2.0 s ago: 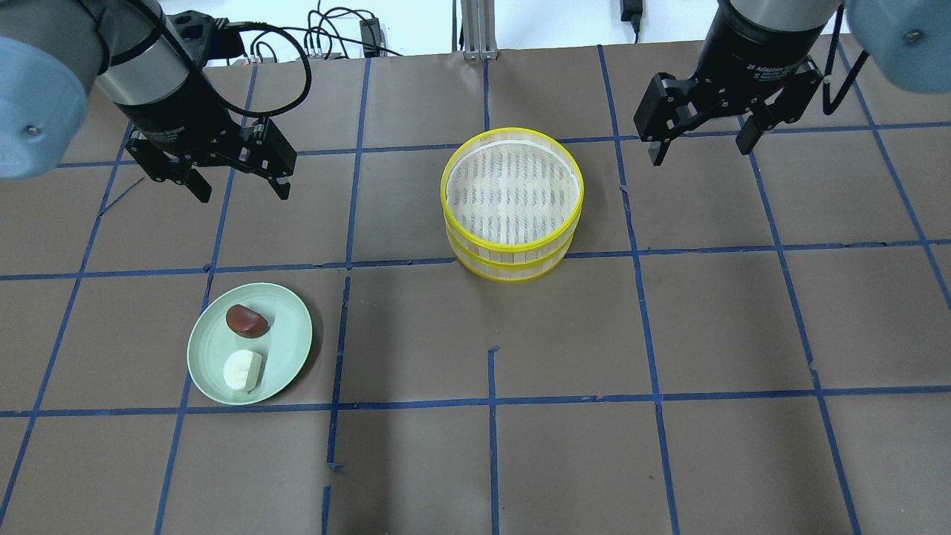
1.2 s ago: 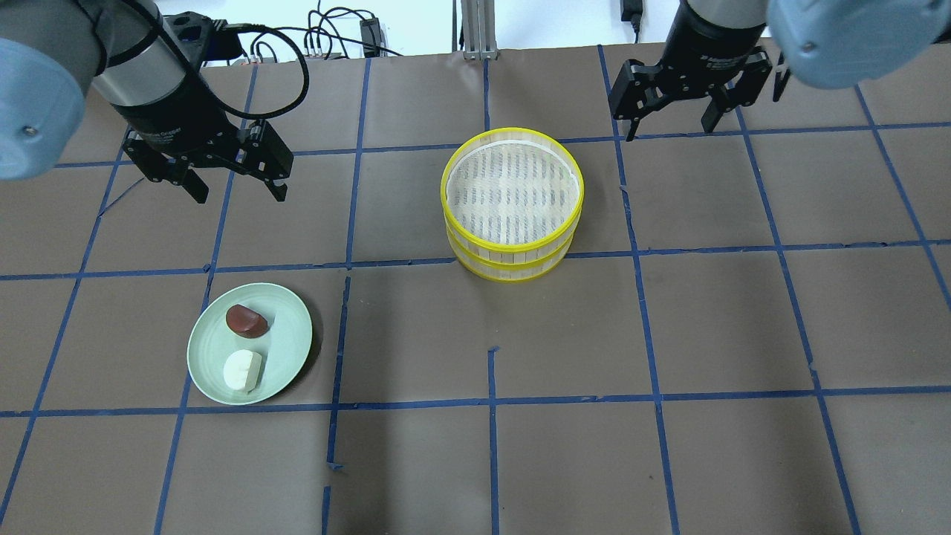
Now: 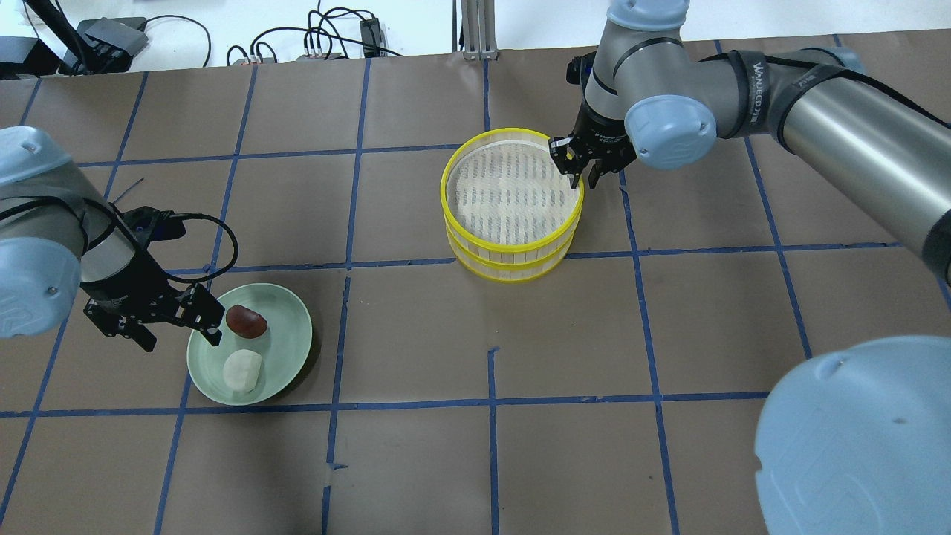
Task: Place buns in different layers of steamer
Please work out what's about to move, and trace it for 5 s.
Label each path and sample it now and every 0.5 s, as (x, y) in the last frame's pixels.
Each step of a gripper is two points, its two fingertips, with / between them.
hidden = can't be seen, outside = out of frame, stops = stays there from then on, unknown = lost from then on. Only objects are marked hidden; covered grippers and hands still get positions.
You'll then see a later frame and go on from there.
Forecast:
yellow-rimmed steamer tier: (513, 196) (517, 183) (560, 160) (702, 144) (743, 158) (746, 167) stops
white bun: (242, 370) (242, 370) (242, 370) (242, 370) (242, 370) (242, 370) (250, 363) (249, 349) (255, 292) (316, 206) (413, 188)
robot's left gripper: (153, 352)/(213, 346) (179, 361)/(236, 349) (188, 367)/(245, 353) (201, 379)/(257, 364) (206, 383)/(261, 368) (214, 384)/(262, 370) (245, 376)/(254, 373) (238, 350)/(242, 349) (243, 300)/(247, 299) (308, 205)/(312, 203) (429, 173)/(433, 172)
robot's right gripper: (570, 185)/(592, 185) (574, 185)/(579, 185) (627, 159)/(632, 159) (771, 138)/(776, 137) (816, 148)/(821, 147) (814, 154)/(819, 153) stops

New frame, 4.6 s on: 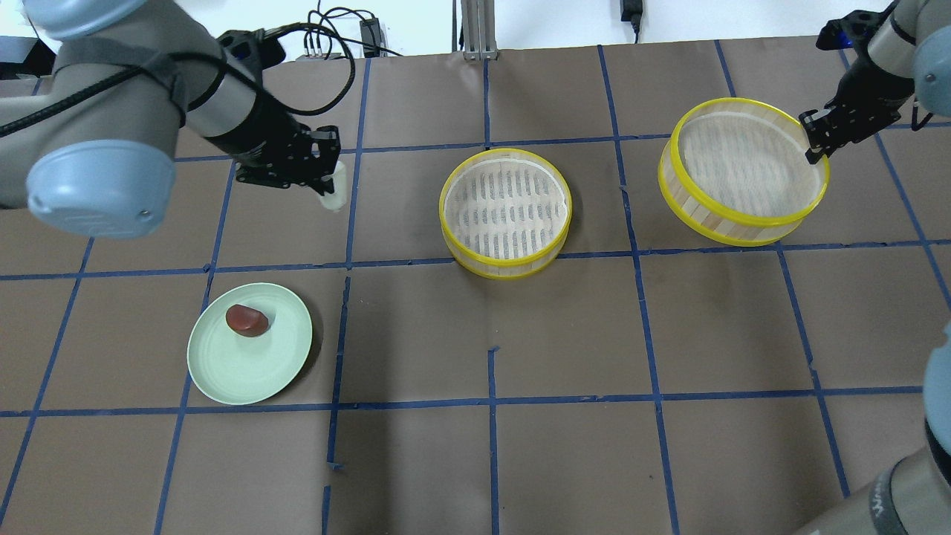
yellow-rimmed steamer tier: (744, 172) (743, 173) (742, 175) (740, 175) (727, 168) (654, 174) (552, 187) (500, 195) stops
white bun: (333, 184) (440, 189) (487, 194) (478, 197) (475, 204) hidden hidden hidden hidden hidden hidden
robot's left gripper: (335, 188)/(338, 187) (452, 181)/(455, 180) (484, 197)/(487, 196) (483, 197)/(501, 190) (463, 194)/(514, 174) (371, 194)/(426, 186) (243, 267)/(298, 268) (218, 322)/(273, 322) (223, 346)/(278, 344) (217, 337)/(272, 337) (213, 324)/(268, 323)
robot's right gripper: (812, 159)/(817, 158) (810, 160)/(815, 160) (809, 162)/(814, 162) (808, 163)/(813, 162) (804, 160)/(809, 159) (701, 160)/(706, 160) (579, 193)/(584, 193) (570, 197)/(575, 197) stops

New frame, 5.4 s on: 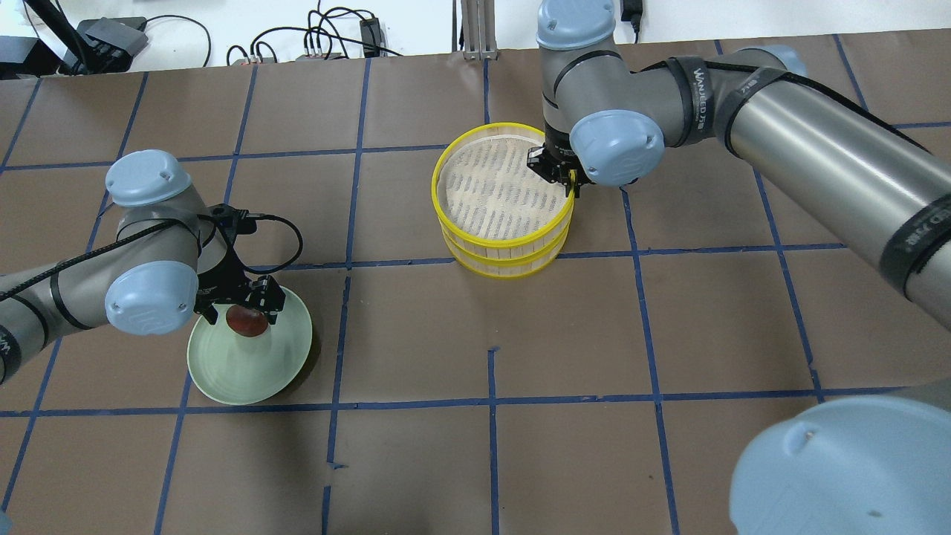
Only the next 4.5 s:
reddish-brown bun: (247, 320) (247, 321) (238, 302) (241, 245) (308, 147) (398, 126) (440, 134) (482, 143) (496, 146) (496, 146)
robot's left gripper: (217, 327)/(271, 327) (235, 337)/(261, 336) (231, 310)/(236, 310) (206, 228)/(212, 228) (305, 151)/(311, 150) (437, 131)/(442, 130) (483, 149)/(494, 147) (446, 155)/(502, 146) (252, 157)/(320, 152) (154, 202)/(229, 195)
robot's right gripper: (571, 195)/(576, 195) (559, 196)/(592, 197) (612, 157)/(674, 159) (669, 157)/(745, 154) (664, 148)/(742, 150) (667, 149)/(747, 150) (663, 148)/(743, 146) (661, 152)/(740, 149) (664, 149)/(744, 147) (669, 148)/(750, 145)

